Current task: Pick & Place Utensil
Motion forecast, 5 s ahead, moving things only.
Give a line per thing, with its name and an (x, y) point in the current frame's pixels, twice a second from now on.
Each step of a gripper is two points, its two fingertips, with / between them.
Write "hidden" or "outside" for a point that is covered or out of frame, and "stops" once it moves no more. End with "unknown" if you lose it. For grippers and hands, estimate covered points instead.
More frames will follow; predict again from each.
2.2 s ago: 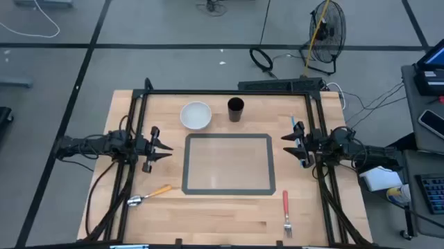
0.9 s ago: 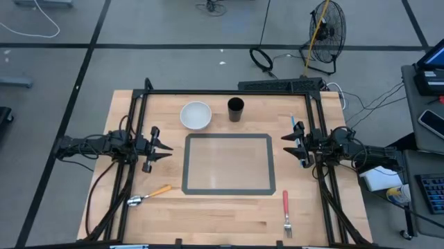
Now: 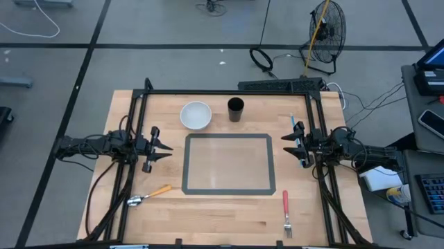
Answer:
robot's left gripper: (173, 151)/(172, 155) (173, 151)/(172, 155) (173, 146)/(172, 150) (155, 132)/(153, 136) (156, 121)/(155, 124) (156, 114)/(155, 117) (155, 119)/(153, 122) (150, 101)/(150, 106) (175, 103)/(177, 106) (187, 103)/(190, 105) (188, 92)/(194, 95)
robot's right gripper: (281, 151)/(279, 142) (281, 150)/(279, 142) (292, 143)/(286, 138) (295, 140)/(288, 136) (294, 139)/(288, 134) (290, 132)/(286, 128) (289, 130)/(286, 124) (290, 127)/(287, 120) (274, 125)/(272, 115) (267, 120)/(267, 111) (257, 122)/(257, 113)

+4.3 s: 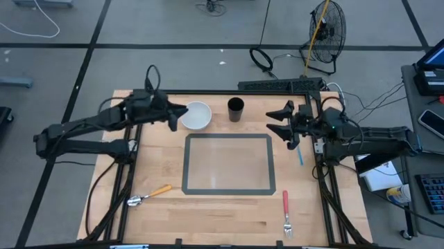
robot's left gripper: (187, 106)/(189, 108) (186, 96)/(192, 97) (188, 92)/(193, 96) (186, 102)/(190, 104) (185, 99)/(190, 103) (186, 104)/(190, 107) (187, 106)/(190, 108) (188, 107)/(188, 107) stops
robot's right gripper: (267, 123)/(267, 113) (261, 121)/(261, 112) (255, 121)/(257, 112) (255, 122)/(256, 113) (255, 122)/(256, 113) (255, 124)/(256, 116) (255, 124)/(256, 115) (255, 124)/(256, 115) (254, 126)/(256, 118) stops

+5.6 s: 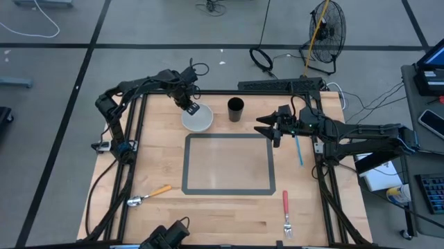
white bowl: (197, 118) (196, 115) (194, 121) (200, 138) (212, 157) (212, 160) stops
robot's left gripper: (187, 110)/(187, 110) (187, 108)/(188, 108) (183, 109)/(183, 109) (193, 130)/(193, 130) (204, 145)/(204, 145) (207, 148)/(207, 148) (204, 151)/(204, 151) (205, 151)/(205, 151) (205, 149)/(208, 153) (204, 143)/(207, 148) (193, 134)/(196, 139)

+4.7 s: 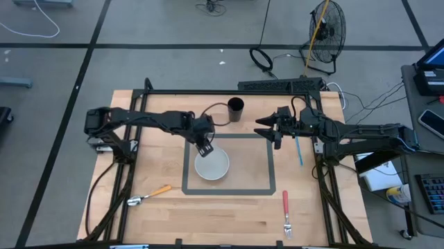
robot's left gripper: (203, 138)/(207, 143) (182, 137)/(185, 142) (172, 159)/(174, 165) (164, 184)/(166, 190) (161, 188)/(162, 194) (152, 194)/(153, 200) (148, 196)/(148, 202) (151, 198)/(151, 204) (149, 194)/(149, 198) (149, 192)/(152, 195) (150, 192)/(152, 194)

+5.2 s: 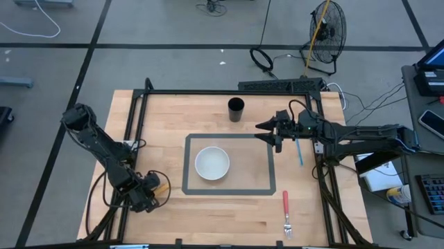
spoon with orange handle: (150, 196) (152, 192) (157, 189) (160, 187) (160, 187) (160, 181) (162, 176) (163, 175) (165, 174) (166, 173) (169, 172)
robot's left gripper: (150, 191)/(152, 194) (153, 188)/(154, 189) (159, 183)/(162, 184) (160, 183)/(162, 184) (158, 181)/(160, 182) (161, 170)/(161, 170) (158, 170)/(163, 172) (160, 174)/(165, 176) (162, 173)/(163, 174) (166, 169)/(168, 169) (169, 164)/(169, 164)

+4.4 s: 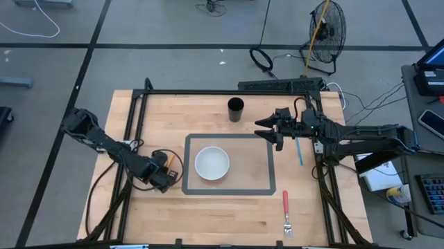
spoon with orange handle: (166, 173) (169, 172) (172, 171) (173, 171) (173, 171) (175, 171) (176, 171) (176, 172) (175, 171) stops
robot's left gripper: (165, 170)/(166, 171) (170, 165)/(170, 165) (164, 168)/(168, 170) (168, 170)/(173, 173) (168, 170)/(173, 172) (169, 172)/(173, 174) (173, 170)/(177, 172) (171, 173)/(174, 176) (170, 174)/(171, 174) (170, 173)/(171, 173) (171, 170)/(172, 171)

